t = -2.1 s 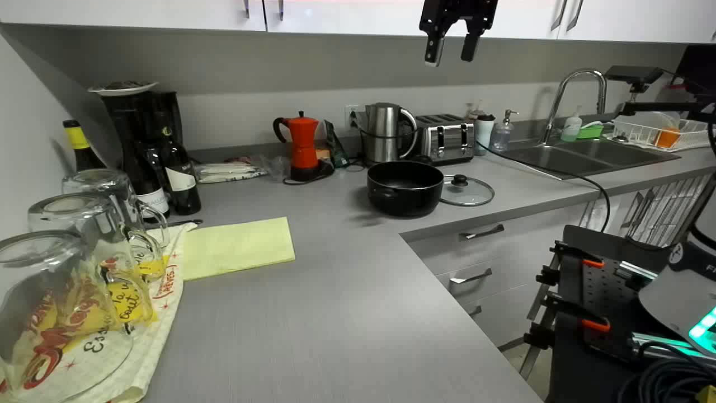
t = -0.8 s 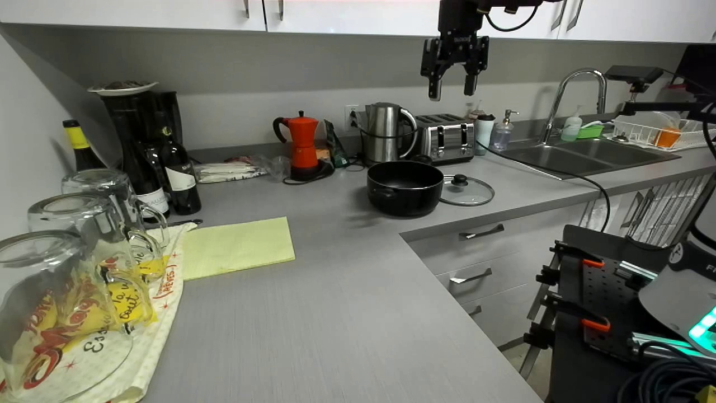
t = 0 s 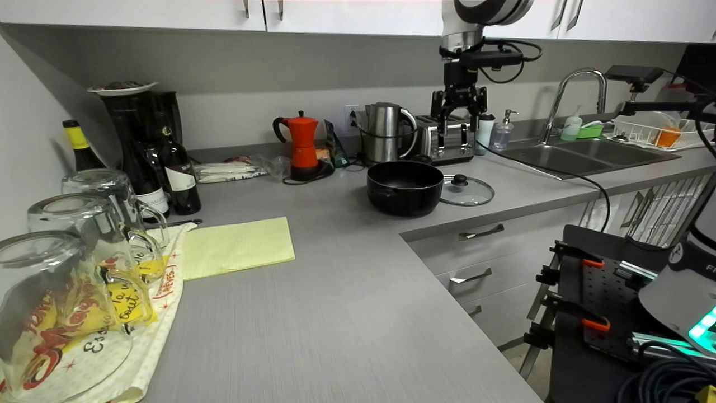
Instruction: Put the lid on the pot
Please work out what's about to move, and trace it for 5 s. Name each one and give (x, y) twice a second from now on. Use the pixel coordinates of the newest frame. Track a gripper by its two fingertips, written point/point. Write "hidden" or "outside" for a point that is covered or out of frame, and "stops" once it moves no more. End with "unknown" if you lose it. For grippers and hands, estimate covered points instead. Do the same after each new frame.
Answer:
gripper: (472, 132)/(444, 137) (475, 146)/(448, 149) (478, 153)/(451, 155) (479, 159)/(452, 161) (482, 166)/(455, 169) (482, 171)/(456, 173) (478, 174)/(453, 175) (474, 178)/(449, 179) (472, 180)/(451, 181) (467, 179)/(454, 179) (462, 177)/(449, 177)

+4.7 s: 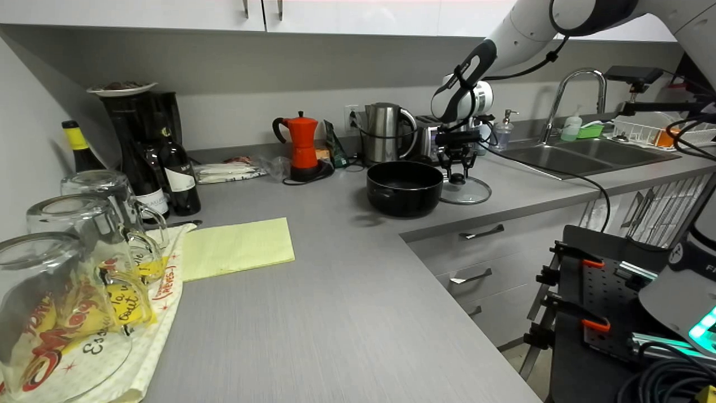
glass lid with black knob: (459, 189) (457, 186) (465, 182) (472, 178) (469, 164) (466, 150) (452, 150) (438, 151) (424, 153) (412, 158) (404, 162)
gripper: (465, 178)/(451, 179) (464, 176)/(450, 176) (476, 180)/(461, 180) (483, 168)/(468, 167) (484, 150)/(468, 149) (478, 137)/(462, 138) (468, 127)/(452, 130) (448, 131)/(433, 135) (432, 139)/(418, 143) (420, 144)/(406, 148) (413, 147)/(399, 151)

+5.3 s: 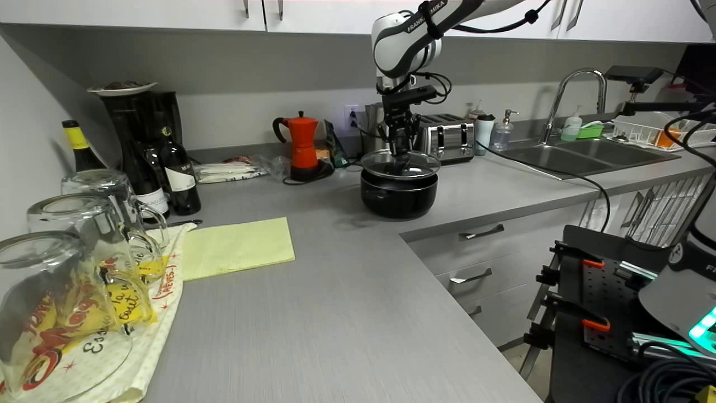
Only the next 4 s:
gripper: (409, 150)/(396, 153) (405, 153)/(392, 157) (406, 156)/(393, 161) (408, 159)/(395, 164) (408, 160)/(395, 164) (407, 160)/(394, 165) stops

